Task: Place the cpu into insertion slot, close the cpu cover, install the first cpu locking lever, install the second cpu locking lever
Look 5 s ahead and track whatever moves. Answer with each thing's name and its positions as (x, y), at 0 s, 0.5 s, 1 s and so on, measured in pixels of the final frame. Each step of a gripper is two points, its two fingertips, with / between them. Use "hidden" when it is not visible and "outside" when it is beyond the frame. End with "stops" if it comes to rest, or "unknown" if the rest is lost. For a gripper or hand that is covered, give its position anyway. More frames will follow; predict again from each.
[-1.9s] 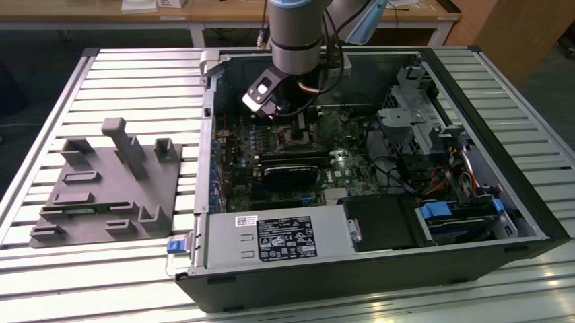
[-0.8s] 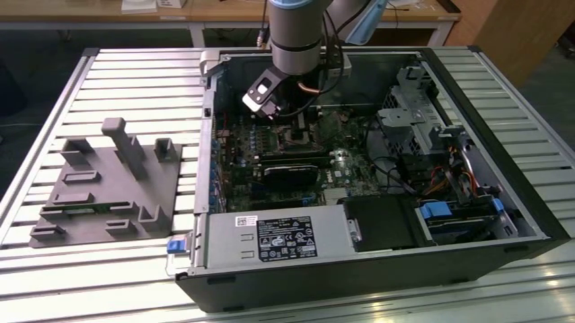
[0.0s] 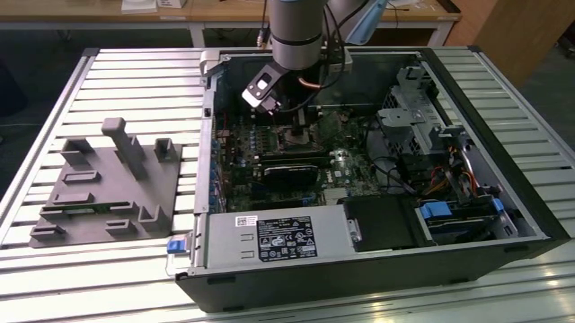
gripper: (298, 139)/(298, 139) (298, 139)/(298, 138) (298, 137)/(298, 137) (298, 135)/(298, 135) (298, 133)/(298, 132) (299, 131)/(299, 130) (299, 130)/(299, 130) (299, 130)/(299, 130) stops

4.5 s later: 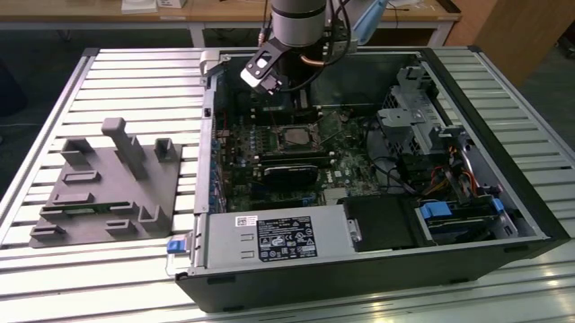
gripper: (299, 127)/(299, 127) (299, 126)/(299, 126) (299, 126)/(299, 126) (300, 126)/(300, 126) (302, 126)/(302, 125) (303, 126)/(303, 125) (306, 125)/(306, 125) (309, 125)/(309, 125) (312, 125)/(312, 125) (315, 125)/(315, 125) (317, 125)/(317, 124)

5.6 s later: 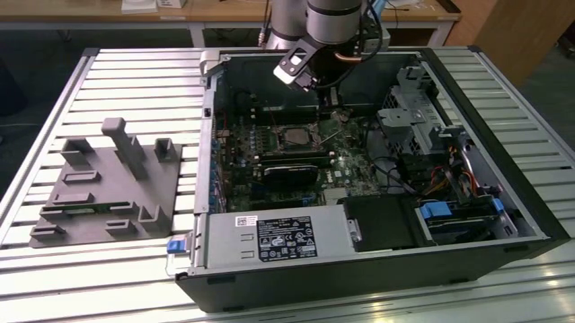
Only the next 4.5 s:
gripper: (323, 124)/(323, 124) (327, 124)/(327, 124) (331, 124)/(331, 124) (337, 123)/(337, 123) (343, 123)/(343, 123) (349, 123)/(349, 123) (352, 123)/(352, 123) (352, 123)/(352, 123) (351, 125)/(351, 125) (350, 127)/(350, 127)

